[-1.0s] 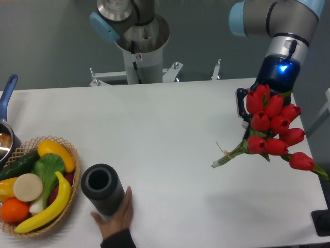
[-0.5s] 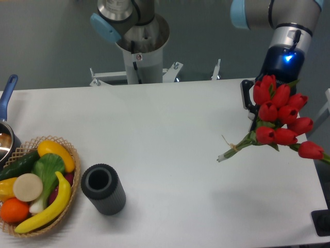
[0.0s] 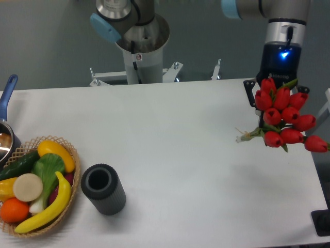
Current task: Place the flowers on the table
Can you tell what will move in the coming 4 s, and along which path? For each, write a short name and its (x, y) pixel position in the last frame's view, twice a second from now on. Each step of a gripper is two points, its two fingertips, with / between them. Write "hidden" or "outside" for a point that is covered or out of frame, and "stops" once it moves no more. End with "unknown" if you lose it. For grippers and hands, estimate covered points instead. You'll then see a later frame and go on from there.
red tulip bouquet: (282, 118) (265, 135) (246, 153) (230, 164) (220, 175) (216, 180) stops
gripper: (277, 127)/(262, 125) (265, 133)/(250, 132) (253, 143)/(239, 142) (237, 155)/(226, 153) (228, 170)/(218, 167) (228, 178)/(208, 171) (235, 174)/(208, 166) (257, 155)/(227, 146) (270, 115)/(242, 99)

